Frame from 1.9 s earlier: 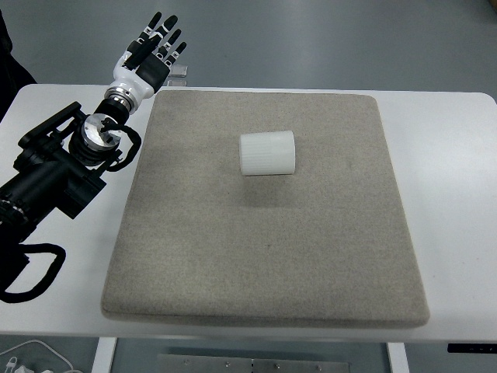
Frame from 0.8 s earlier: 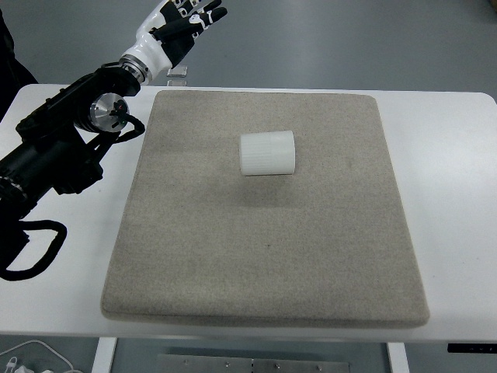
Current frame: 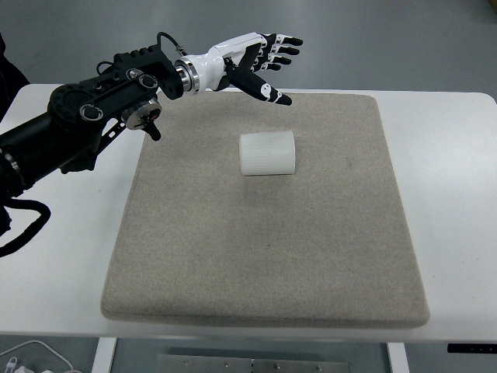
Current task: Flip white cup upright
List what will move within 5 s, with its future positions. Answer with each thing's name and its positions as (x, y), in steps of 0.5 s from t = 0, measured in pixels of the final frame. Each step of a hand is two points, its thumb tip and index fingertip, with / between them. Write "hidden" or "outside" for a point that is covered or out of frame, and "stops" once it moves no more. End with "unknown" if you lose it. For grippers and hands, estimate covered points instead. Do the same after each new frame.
white cup: (267, 153) (267, 153) (267, 153) (267, 153) (267, 153) (267, 153) (267, 154) (267, 154) (268, 137) (264, 106) (251, 73)
black and white robot hand: (290, 102)/(302, 42) (279, 139)/(302, 85) (264, 155)/(290, 106) (266, 164)/(292, 116) (267, 171)/(294, 124) (271, 173)/(298, 127) (274, 175)/(300, 132) (275, 175)/(299, 139) (278, 155)/(299, 119) (275, 119)/(291, 80) (259, 78)/(269, 37)

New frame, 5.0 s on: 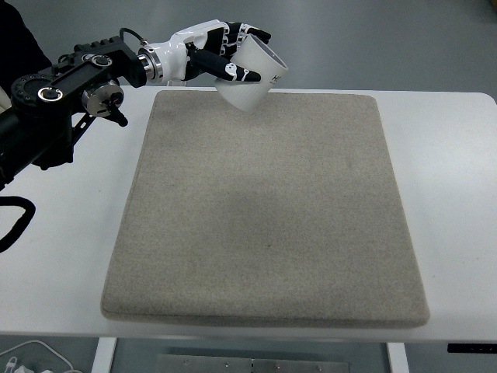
white cup: (251, 73) (239, 69) (246, 84) (242, 120) (242, 126) (243, 131) (238, 138) (233, 143) stops
black and white robot hand: (259, 78)/(269, 37) (241, 73)/(248, 30) (248, 90)/(253, 44) (247, 129)/(251, 84) (248, 135)/(251, 89) (249, 141)/(251, 94) (247, 141)/(247, 87) (238, 123)/(232, 67) (222, 82)/(205, 39) (207, 41)/(178, 11) (194, 25)/(165, 5)

